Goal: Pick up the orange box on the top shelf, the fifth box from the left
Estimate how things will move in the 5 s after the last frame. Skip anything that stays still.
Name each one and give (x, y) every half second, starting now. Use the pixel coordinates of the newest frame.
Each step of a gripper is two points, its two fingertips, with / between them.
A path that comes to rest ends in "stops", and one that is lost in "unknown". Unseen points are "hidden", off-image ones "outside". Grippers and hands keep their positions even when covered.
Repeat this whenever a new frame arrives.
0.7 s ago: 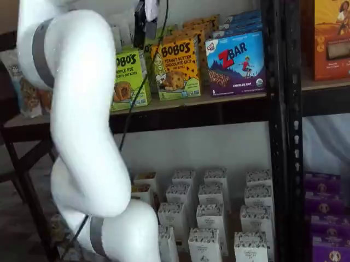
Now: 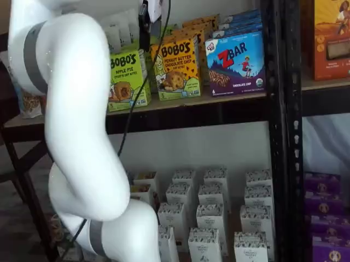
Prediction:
gripper: (146, 47)/(156, 35) (152, 43)/(161, 28) (156, 38)/(164, 25) (165, 43)/(173, 29) (171, 49)/(178, 35) (176, 56)/(182, 42) (179, 60)/(185, 47) (181, 63)/(187, 50) (182, 62)/(187, 51) stops

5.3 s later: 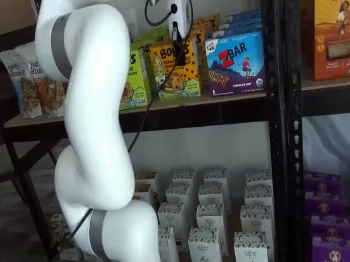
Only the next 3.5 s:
orange Bobo's peanut butter chocolate chip box: (176, 69) (176, 69) (176, 69) (174, 67) (171, 65) (165, 74) (160, 83) (157, 89)
gripper: (182, 62)/(186, 54) (182, 62)/(186, 54) (182, 61)/(185, 54) (180, 59)/(183, 54) (178, 54)/(181, 48) (171, 56)/(174, 50) (165, 69)/(169, 63) unknown

